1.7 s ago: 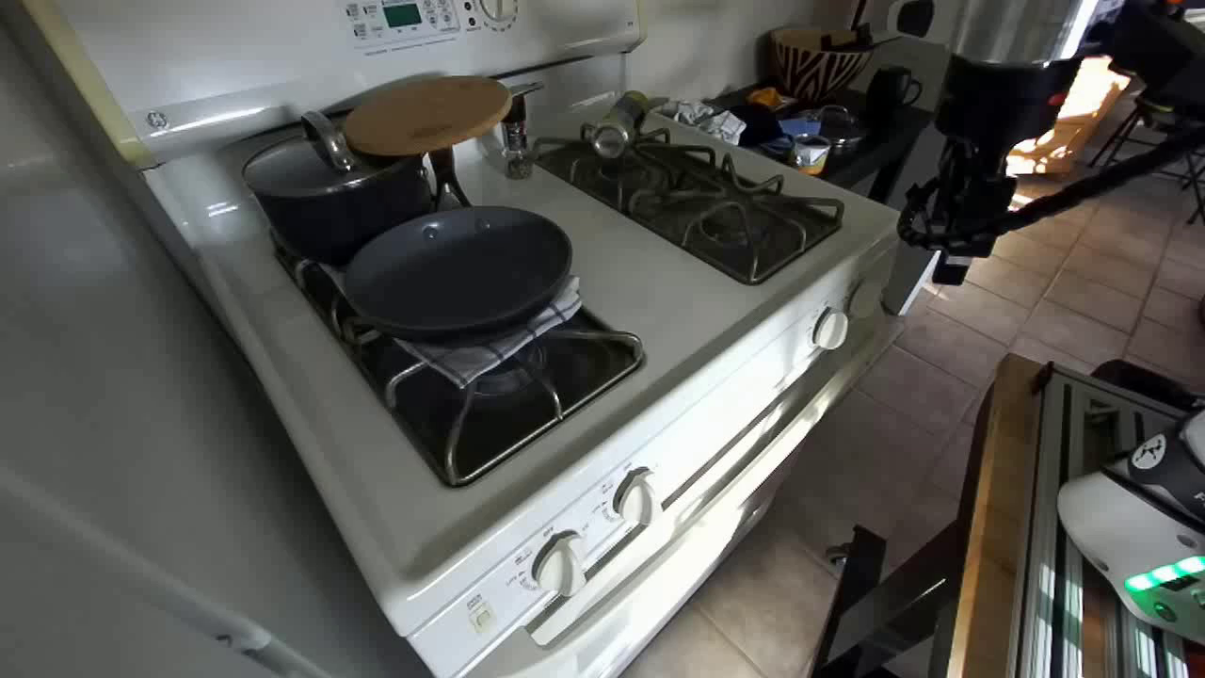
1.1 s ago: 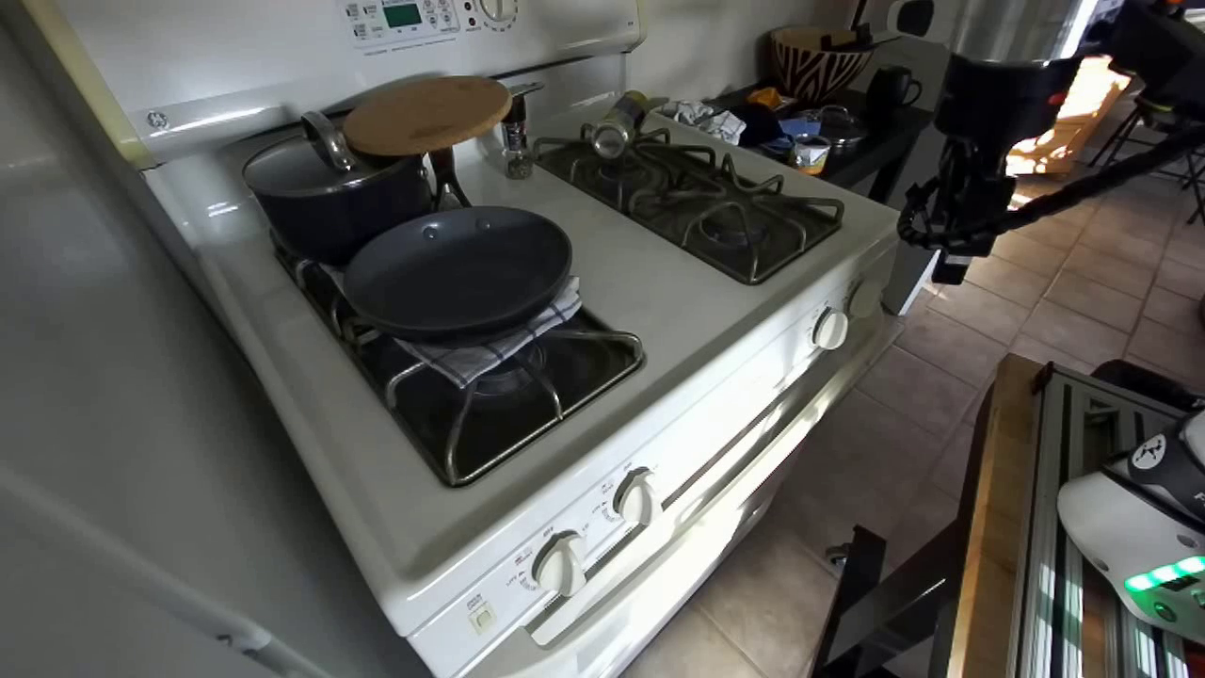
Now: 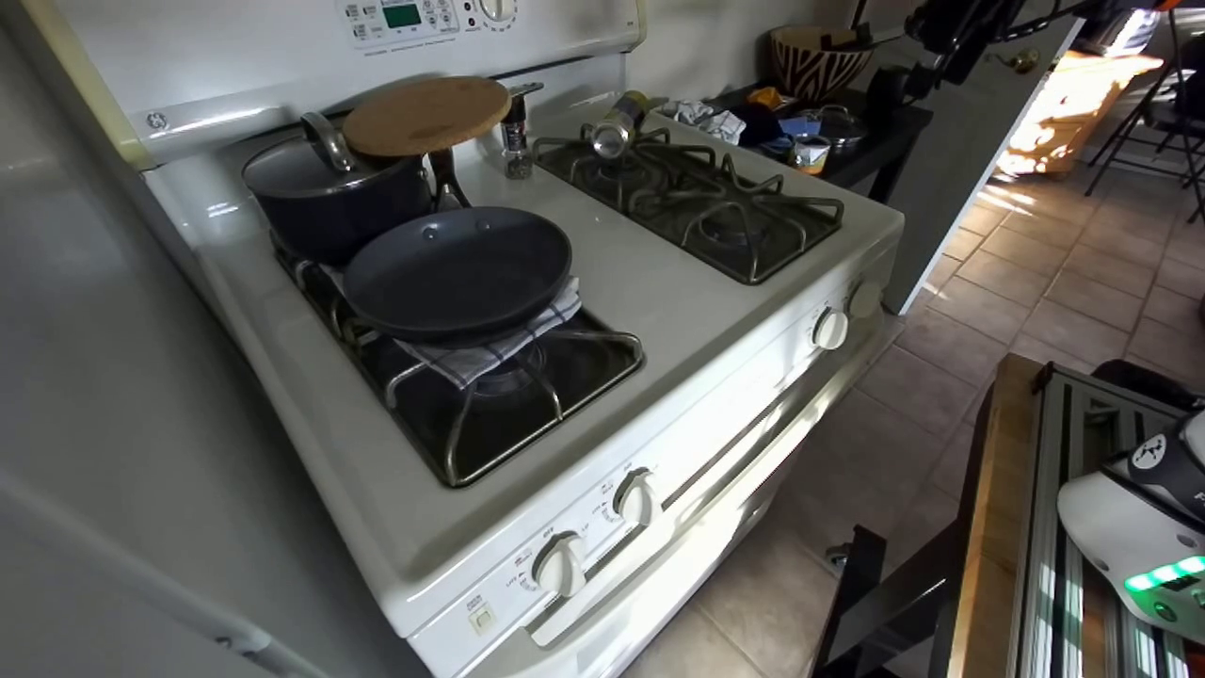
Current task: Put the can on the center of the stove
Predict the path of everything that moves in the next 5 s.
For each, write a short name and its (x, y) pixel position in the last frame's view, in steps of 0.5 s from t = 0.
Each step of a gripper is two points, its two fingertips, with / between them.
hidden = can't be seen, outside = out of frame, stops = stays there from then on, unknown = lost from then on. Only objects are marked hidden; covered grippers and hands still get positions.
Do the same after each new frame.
gripper: (951, 82)/(915, 95) (932, 54)/(875, 47) outside outside outside (689, 31)/(631, 2) (651, 61)/(592, 36) (660, 88)/(601, 70) (670, 114)/(614, 105) (661, 114)/(606, 106) (644, 126)/(592, 117)

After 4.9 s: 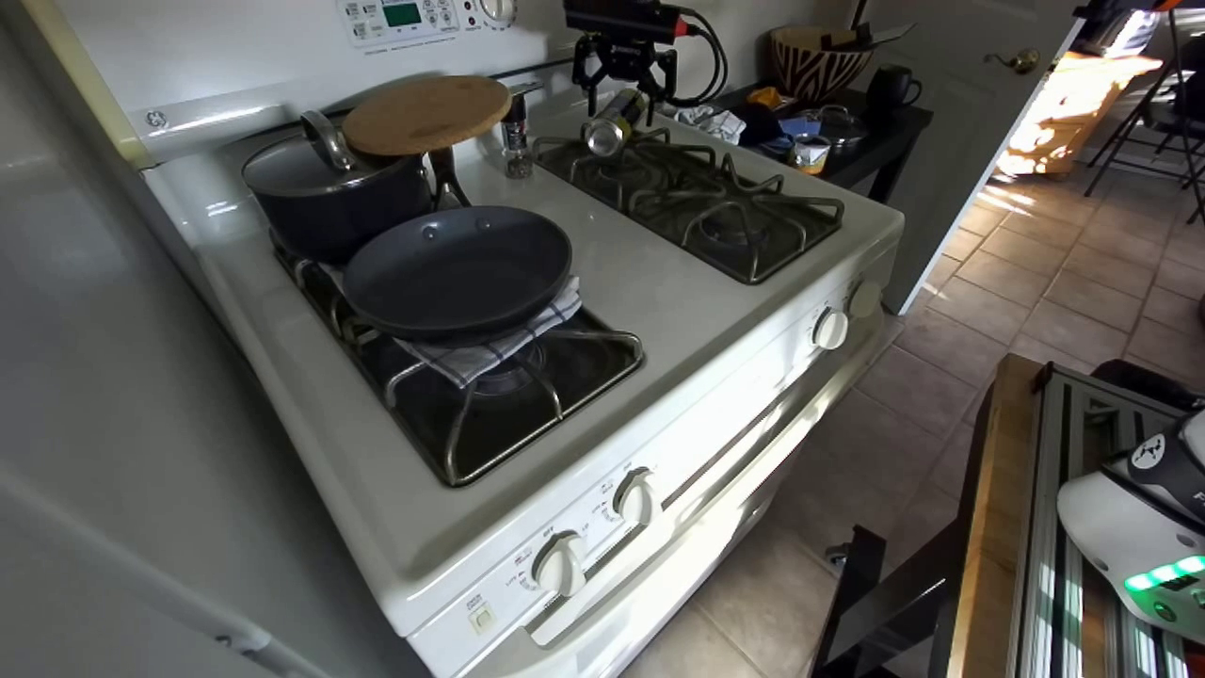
yellow and blue can: (616, 122) (609, 122) (602, 122) (596, 126) (591, 130) (609, 170) (650, 195) (654, 179) (658, 178) (657, 182) (645, 189)
gripper: (648, 122)/(595, 113) (627, 130)/(592, 124) (621, 130)/(587, 124) (602, 115)/(564, 111) (606, 130)/(568, 128) (621, 170)/(584, 166) (667, 200)/(632, 199) (668, 184)/(634, 183) (673, 182)/(640, 183) (674, 186)/(640, 187) (662, 193)/(629, 196)

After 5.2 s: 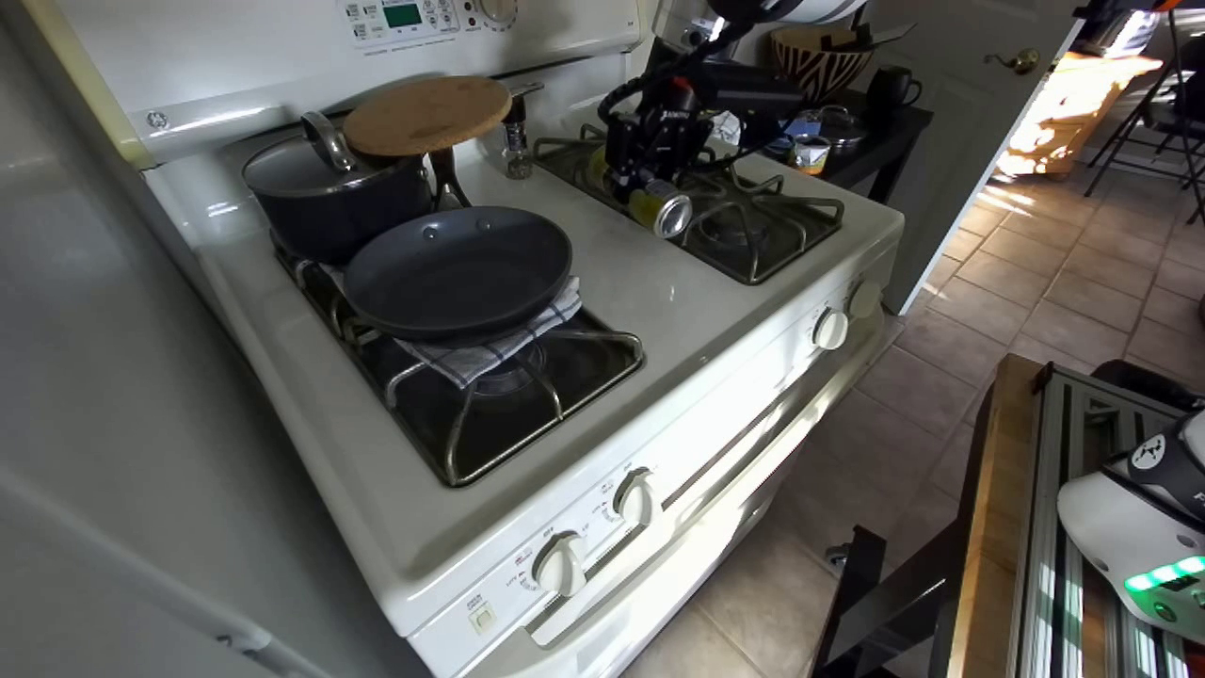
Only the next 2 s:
yellow and blue can: (638, 194) (633, 204) (631, 213) (629, 214) (604, 224)
gripper: (655, 196)/(623, 200) (644, 207)/(612, 213) (648, 215)/(614, 223) (681, 194)/(630, 206) (706, 189)/(659, 200)

